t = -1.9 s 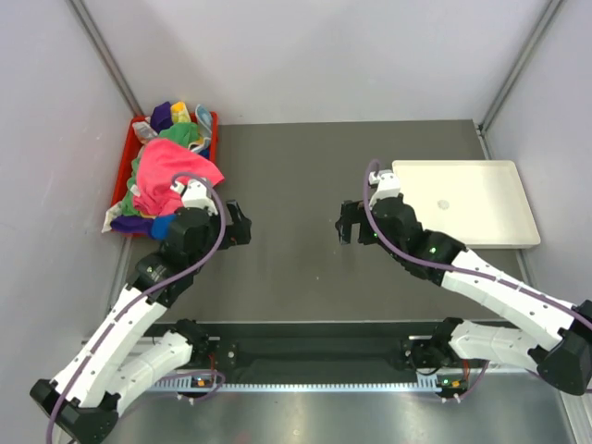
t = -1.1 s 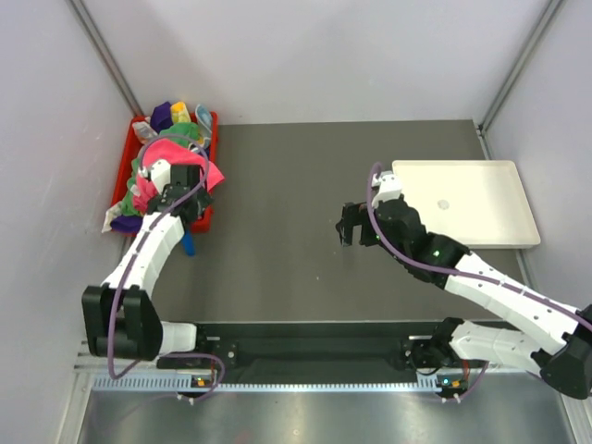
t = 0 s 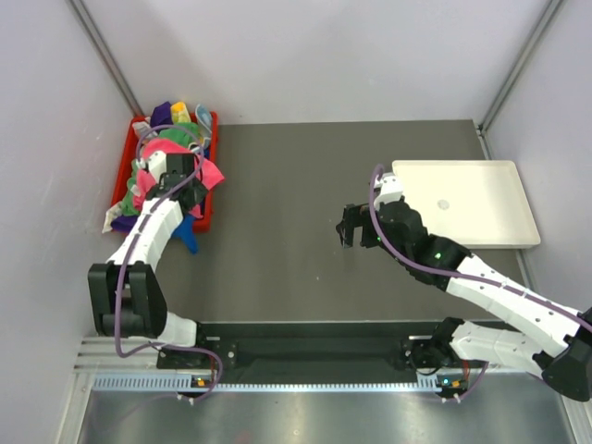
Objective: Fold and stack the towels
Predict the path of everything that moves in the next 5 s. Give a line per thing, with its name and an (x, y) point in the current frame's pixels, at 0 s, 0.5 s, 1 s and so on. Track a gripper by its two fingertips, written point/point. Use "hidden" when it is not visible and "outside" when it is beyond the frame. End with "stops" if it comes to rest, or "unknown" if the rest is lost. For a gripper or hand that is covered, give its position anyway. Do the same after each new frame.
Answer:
pink towel: (172, 177) (172, 177) (176, 177) (189, 180) (216, 201) (234, 215) stops
robot's left gripper: (182, 208)/(196, 194) (192, 211)/(196, 208) (192, 192)/(192, 192) (236, 160)/(236, 160) (311, 190)/(311, 190) (325, 233)/(334, 235) (292, 243)/(295, 243) (268, 266)/(277, 266) (272, 263)/(285, 263) (279, 261)/(281, 261) (276, 260)/(276, 260)
robot's right gripper: (338, 225)/(370, 218) (338, 226)/(370, 219) (338, 226)/(370, 219) (344, 218)/(377, 213) (366, 204)/(400, 205) (376, 222)/(408, 226) (359, 241)/(386, 242) (342, 250)/(364, 248) (335, 251)/(356, 250) (331, 249)/(351, 248) (336, 251)/(337, 251)

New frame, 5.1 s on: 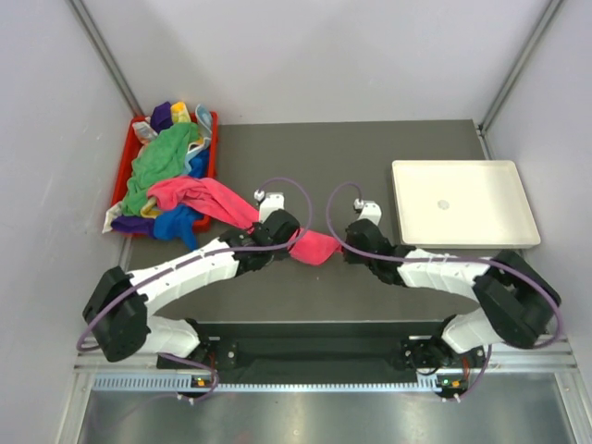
pink towel: (237, 214) (257, 200) (297, 192) (337, 186) (337, 169) (346, 164) (331, 167) (308, 163) (307, 166) (307, 176) (306, 192)
robot's left gripper: (279, 247)/(279, 247) (291, 201)/(291, 201) (286, 152)/(286, 152) (286, 136)/(286, 136) (276, 111)/(276, 111) (267, 100)/(267, 100) (251, 98)/(251, 98) (242, 72)/(242, 72) (258, 80)/(258, 80) (267, 119)/(267, 119) (263, 157)/(263, 157)
robot's right gripper: (344, 247)/(344, 247) (369, 197)/(369, 197) (403, 142)/(403, 142) (412, 120)/(412, 120) (431, 100)/(431, 100) (451, 83)/(451, 83) (440, 90)/(440, 90) (386, 73)/(386, 73) (362, 74)/(362, 74) (361, 119)/(361, 119) (357, 152)/(357, 152)

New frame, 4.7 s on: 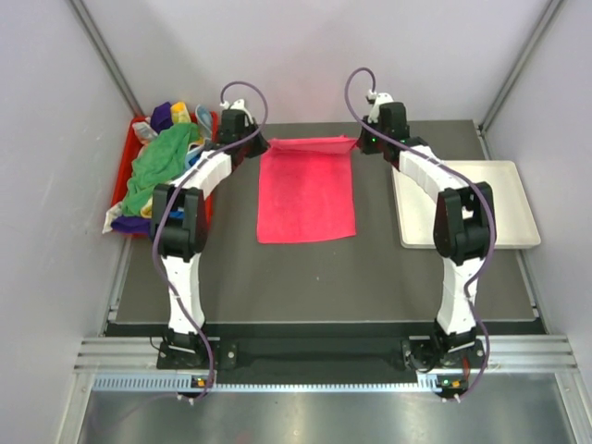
pink towel: (306, 191) (306, 193) (306, 194) (306, 196) (306, 197) (306, 196) (306, 182) (306, 168) (306, 156) (306, 163) (305, 173)
robot's left gripper: (267, 145)/(267, 145) (261, 164)/(261, 164) (262, 187)/(262, 187) (261, 205)/(261, 205) (257, 199)/(257, 199) (256, 193)/(256, 193) (255, 113)/(255, 113) (259, 100)/(259, 100) (256, 76)/(256, 76) (258, 84)/(258, 84) (261, 111)/(261, 111)
robot's right gripper: (359, 143)/(359, 143) (357, 165)/(357, 165) (356, 189)/(356, 189) (351, 201)/(351, 201) (352, 195)/(352, 195) (354, 192)/(354, 192) (350, 107)/(350, 107) (354, 95)/(354, 95) (357, 61)/(357, 61) (354, 80)/(354, 80) (357, 104)/(357, 104)

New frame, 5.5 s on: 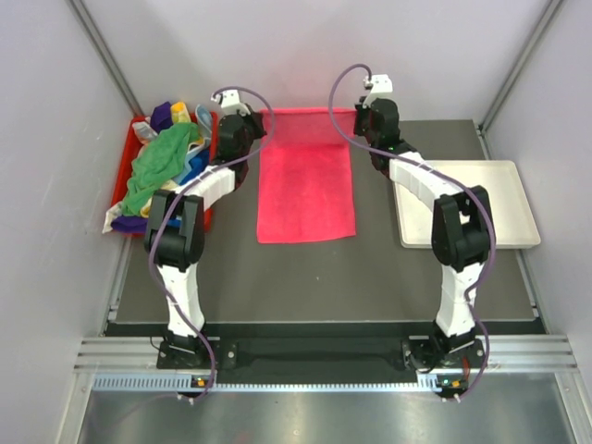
pink towel: (306, 175) (306, 184) (306, 190) (306, 192) (306, 194) stops
robot's left gripper: (258, 114)/(258, 114) (258, 131)/(258, 131) (258, 145)/(258, 145) (256, 152)/(256, 152) (257, 172)/(257, 172) (260, 189)/(260, 189) (257, 181)/(257, 181) (254, 177)/(254, 177) (253, 182)/(253, 182) (256, 190)/(256, 190) (258, 203)/(258, 203)
robot's right gripper: (359, 113)/(359, 113) (359, 130)/(359, 130) (358, 147)/(358, 147) (357, 152)/(357, 152) (357, 171)/(357, 171) (357, 186)/(357, 186) (356, 176)/(356, 176) (357, 176)/(357, 176) (357, 179)/(357, 179) (359, 186)/(359, 186) (359, 197)/(359, 197)

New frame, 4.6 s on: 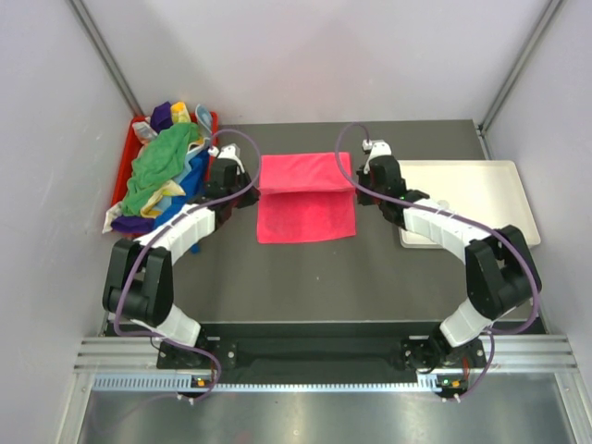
robot's left gripper: (257, 194)/(257, 194) (258, 202)/(258, 202) (255, 195)/(255, 195) (255, 214)/(255, 214) (258, 222)/(258, 222) (259, 234)/(259, 234) (257, 235)/(261, 234) (252, 238)/(262, 235) (254, 242)/(256, 241) (252, 233)/(261, 230) (257, 238)/(260, 237)
robot's right gripper: (360, 190)/(360, 190) (359, 197)/(359, 197) (360, 190)/(360, 190) (357, 207)/(357, 207) (357, 216)/(357, 216) (357, 224)/(359, 224) (361, 235)/(368, 234) (353, 228)/(364, 228) (361, 237)/(365, 238) (358, 229)/(367, 229) (351, 232)/(361, 233)

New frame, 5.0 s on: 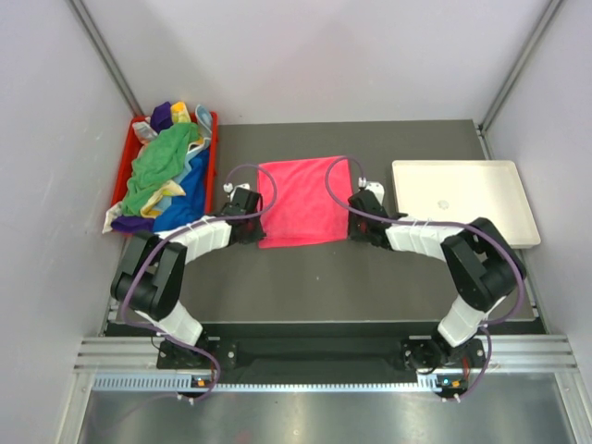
pink towel: (306, 202) (306, 202) (310, 214) (314, 240) (318, 244) stops
robot's left gripper: (258, 238)/(260, 237) (260, 238)/(260, 238) (262, 250)/(262, 250) (269, 280)/(269, 280) (259, 279)/(267, 278) (264, 223)/(270, 221) (267, 214)/(272, 213) (267, 214)/(272, 213) (267, 210)/(267, 210) (265, 204)/(265, 204) (256, 209)/(267, 206)
robot's right gripper: (350, 232)/(361, 233) (354, 232)/(354, 232) (361, 244)/(361, 244) (366, 271)/(366, 271) (372, 280)/(372, 280) (372, 280)/(372, 280) (372, 280)/(372, 280) (373, 280)/(373, 280) (372, 280)/(372, 280) (372, 279)/(372, 279) (370, 280)/(381, 281)

